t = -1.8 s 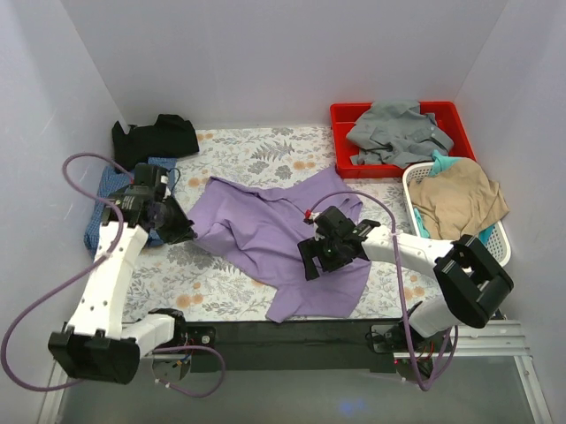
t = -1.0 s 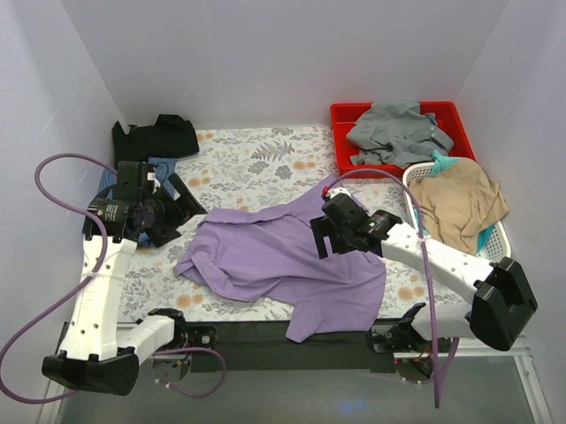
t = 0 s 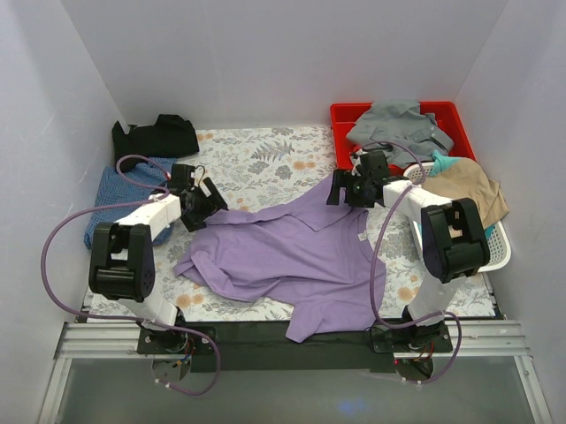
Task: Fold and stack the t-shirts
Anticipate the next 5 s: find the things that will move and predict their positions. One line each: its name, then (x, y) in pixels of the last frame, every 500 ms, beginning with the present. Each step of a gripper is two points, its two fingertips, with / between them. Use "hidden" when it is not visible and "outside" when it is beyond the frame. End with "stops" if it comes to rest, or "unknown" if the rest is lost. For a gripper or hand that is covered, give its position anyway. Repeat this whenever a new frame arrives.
purple t-shirt: (294, 258) (294, 255) (298, 254) (298, 254) (298, 254) (298, 254) (298, 254) (298, 247) stops
robot's left gripper: (205, 225)/(227, 209) (217, 216)/(218, 215) (195, 199)/(216, 187) (209, 205)/(229, 193) (215, 204)/(235, 192) (218, 206)/(237, 194) (227, 207)/(229, 206) (222, 194)/(224, 193) (220, 181)/(222, 180) (220, 190)/(231, 184) (222, 190)/(233, 183)
robot's right gripper: (328, 202)/(351, 204) (350, 205)/(350, 205) (384, 208)/(384, 208) (368, 195)/(380, 196) (360, 194)/(375, 194) (377, 199)/(393, 201) (380, 204)/(380, 204) (381, 186)/(381, 186) (375, 185)/(375, 185) (372, 188)/(372, 188) (369, 191)/(369, 191)

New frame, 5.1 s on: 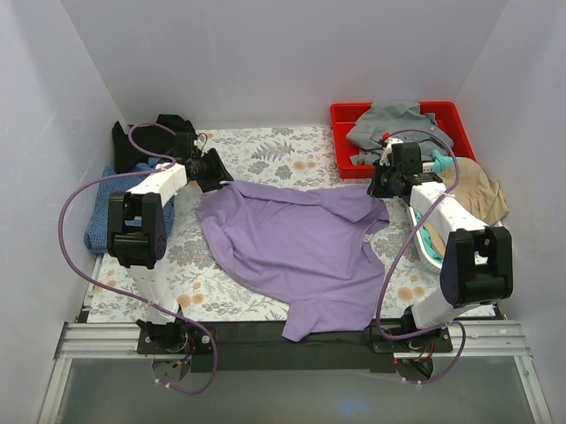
purple t-shirt: (298, 248) (298, 248) (297, 240) (296, 229) (280, 213) (283, 215) (283, 216) (282, 216) (282, 217) (278, 219) (275, 219)
robot's left gripper: (221, 186)/(232, 179) (223, 186)/(234, 179) (232, 185)/(234, 184) (222, 139)/(224, 138) (206, 130)/(209, 129) (205, 127)/(207, 127) (244, 184)/(258, 174) (266, 142)/(276, 134) (262, 153)/(276, 144) (254, 148)/(273, 144) (227, 160)/(251, 156)
robot's right gripper: (369, 191)/(369, 191) (368, 193)/(368, 193) (368, 193)/(368, 193) (375, 177)/(375, 177) (377, 155)/(377, 155) (376, 137)/(376, 137) (373, 141)/(373, 141) (365, 159)/(365, 159) (364, 160)/(364, 160) (360, 166)/(360, 166) (359, 175)/(359, 175)

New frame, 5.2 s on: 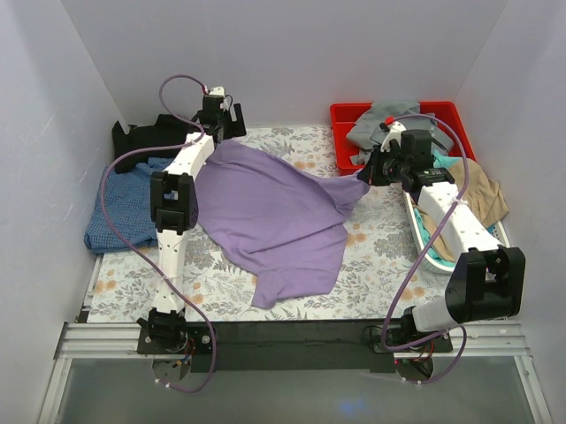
purple t-shirt: (274, 218) (274, 218) (274, 218) (272, 216) (268, 215) (268, 229) (267, 231) (261, 218) (258, 215) (258, 217) (261, 220)
robot's left gripper: (219, 135)/(243, 130) (220, 144)/(244, 142) (227, 142)/(228, 142) (228, 149)/(230, 149) (211, 114)/(213, 114) (198, 160)/(200, 160) (190, 163)/(192, 163) (209, 91)/(211, 91) (224, 142)/(225, 142) (210, 136)/(211, 136) (197, 149)/(205, 143)
robot's right gripper: (359, 175)/(359, 175) (356, 178)/(356, 178) (355, 179)/(355, 179) (355, 179)/(355, 179) (355, 168)/(355, 168) (332, 218)/(332, 218) (339, 234)/(339, 234) (352, 196)/(352, 196) (344, 191)/(344, 191) (335, 197)/(335, 197) (334, 218)/(341, 217)

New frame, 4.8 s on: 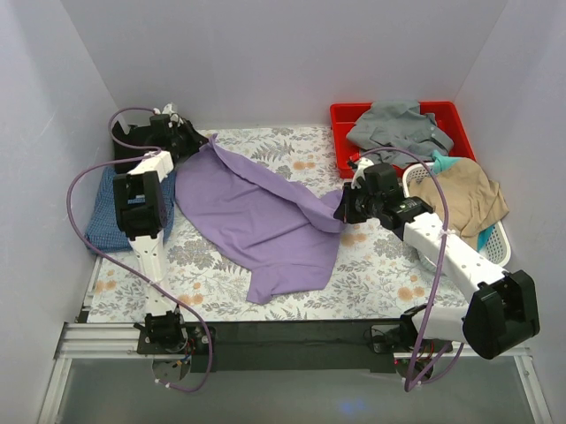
purple t-shirt: (259, 220) (263, 221) (263, 221) (263, 221) (263, 221) (263, 221) (263, 221) (270, 219) (279, 227) (286, 239) (287, 241)
robot's left gripper: (206, 140)/(207, 139) (185, 152)/(193, 145) (218, 116)/(224, 110) (235, 151)/(240, 146) (209, 152)/(221, 148) (206, 140)/(223, 136) (216, 138)/(230, 136) (219, 160)/(231, 157) (206, 198)/(219, 192) (197, 223)/(211, 216) (214, 207)/(226, 201)
robot's right gripper: (335, 214)/(335, 214) (340, 214)/(349, 213) (332, 213)/(341, 212) (325, 213)/(333, 212) (324, 222)/(332, 221) (323, 223)/(331, 222) (326, 226)/(334, 226) (333, 218)/(342, 218) (346, 200)/(354, 199) (368, 212)/(377, 211) (342, 196)/(351, 195)

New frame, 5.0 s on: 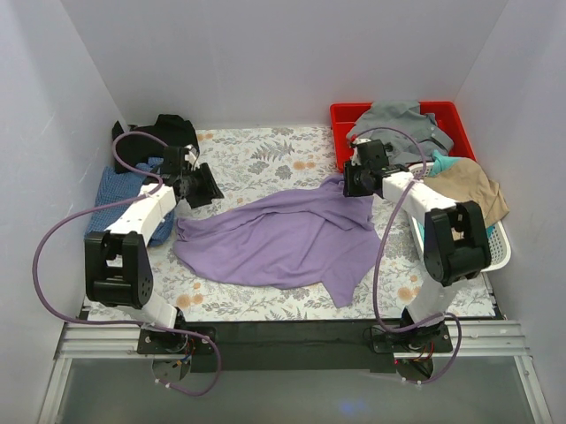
purple t-shirt: (287, 241) (286, 242) (279, 235) (281, 224) (295, 242) (297, 245) (297, 245) (297, 245) (292, 245) (291, 238) (300, 216)
robot's left gripper: (211, 202)/(223, 196) (225, 228)/(234, 224) (219, 242)/(229, 237) (246, 254)/(253, 251) (295, 287)/(301, 287) (286, 217)/(296, 217) (273, 177)/(283, 177) (283, 183)/(291, 182) (255, 189)/(263, 187) (231, 223)/(240, 220) (223, 237)/(233, 233)
robot's right gripper: (345, 193)/(354, 192) (324, 205)/(333, 203) (306, 195)/(314, 193) (289, 182)/(298, 179) (268, 190)/(276, 185) (296, 155)/(309, 148) (316, 216)/(330, 211) (290, 260)/(302, 253) (304, 276)/(319, 272) (325, 234)/(344, 233) (307, 183)/(324, 179)

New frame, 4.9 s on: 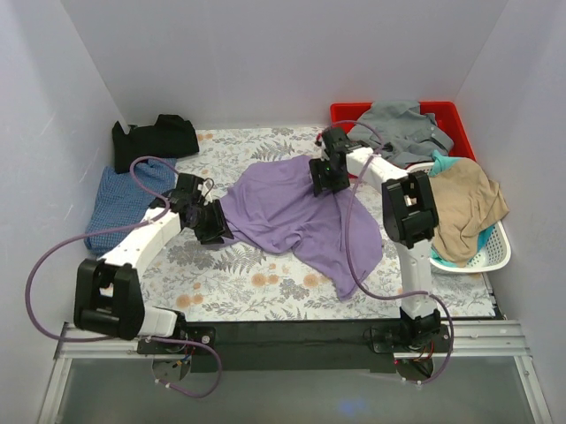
purple t-shirt: (301, 216) (296, 213) (294, 211) (294, 211) (277, 220) (276, 216) (276, 214) (276, 214) (276, 215) (280, 219) (283, 222)
robot's left gripper: (224, 241)/(233, 237) (233, 207)/(242, 203) (268, 169)/(273, 166) (260, 184)/(266, 182) (210, 188)/(216, 184) (207, 183)/(215, 177) (220, 223)/(228, 220) (209, 238)/(217, 235) (214, 252)/(219, 250) (205, 255)/(210, 253) (222, 223)/(225, 221)
robot's right gripper: (315, 194)/(332, 192) (319, 197)/(339, 191) (337, 250)/(358, 247) (340, 254)/(361, 252) (349, 250)/(372, 250) (346, 221)/(368, 218) (318, 225)/(337, 219) (322, 240)/(342, 235) (322, 245)/(342, 240) (330, 261)/(351, 258) (300, 226)/(319, 220)

